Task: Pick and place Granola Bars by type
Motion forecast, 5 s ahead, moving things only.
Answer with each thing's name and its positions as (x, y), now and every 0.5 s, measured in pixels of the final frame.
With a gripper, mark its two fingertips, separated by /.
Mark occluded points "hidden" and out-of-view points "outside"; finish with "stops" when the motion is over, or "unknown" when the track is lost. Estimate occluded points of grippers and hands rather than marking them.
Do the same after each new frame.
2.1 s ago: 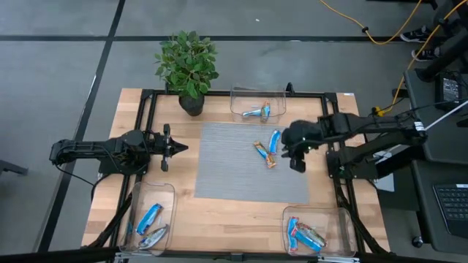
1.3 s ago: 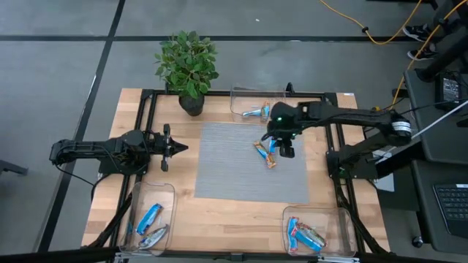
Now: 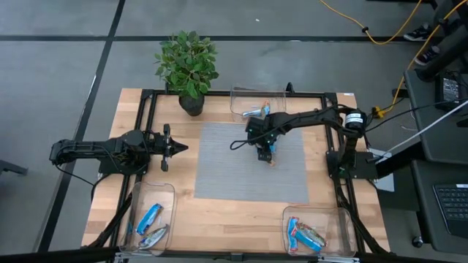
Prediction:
gold and blue granola bar: (265, 154) (265, 151) (263, 145) (265, 132) (278, 111) (282, 98) (277, 80) (270, 68) (263, 82) (256, 94) (253, 102)
robot's right gripper: (261, 153)/(261, 144) (262, 148)/(262, 146) (261, 143)/(261, 142) (259, 133)/(259, 132) (274, 107)/(274, 106) (282, 92)/(282, 90) (274, 80)/(275, 78) (270, 61)/(270, 60) (261, 80)/(262, 78) (256, 91)/(256, 90) (253, 98)/(254, 96)

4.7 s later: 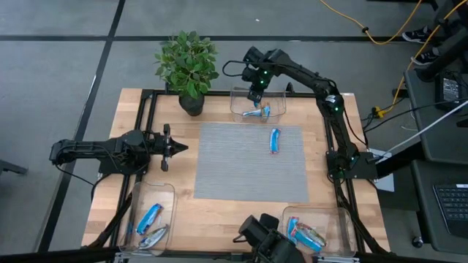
robot's right gripper: (254, 94)/(255, 93) (253, 98)/(254, 96) (259, 105)/(262, 99) (262, 100)/(265, 95) (273, 100)/(277, 93) (290, 91)/(294, 84) (297, 109)/(300, 102) (281, 129)/(283, 123) (275, 129)/(278, 125) (273, 134)/(277, 130) (271, 136)/(283, 132)

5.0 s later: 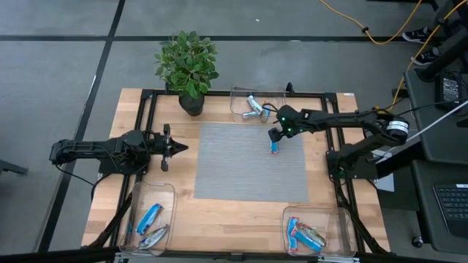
blue granola bar: (274, 141) (274, 140) (276, 139) (277, 138) (280, 142) (290, 150) (299, 161) (310, 173) (327, 188) (330, 209) (324, 223)
robot's right gripper: (271, 136)/(283, 132) (270, 139)/(281, 135) (273, 138)/(280, 135) (273, 137)/(275, 136) (276, 140)/(277, 139) (287, 148)/(288, 147) (296, 161)/(296, 159) (304, 174)/(303, 172) (325, 188)/(323, 186) (326, 212)/(324, 209) (322, 226)/(320, 223)

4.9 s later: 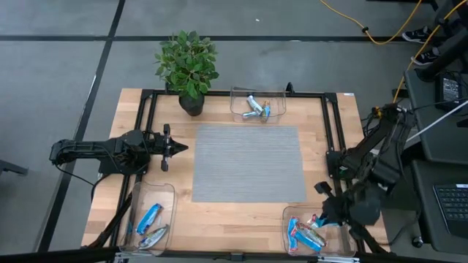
blue granola bar: (324, 221) (323, 229) (322, 232) (323, 229) stops
robot's right gripper: (322, 224)/(320, 221) (321, 233)/(319, 231) (321, 233)/(320, 230) (323, 235)/(319, 229) (307, 221)/(300, 210) (261, 174)/(257, 161) (261, 129)/(261, 116) (280, 131)/(281, 119) (297, 149)/(294, 137) (298, 162)/(295, 154) (293, 159)/(292, 157)

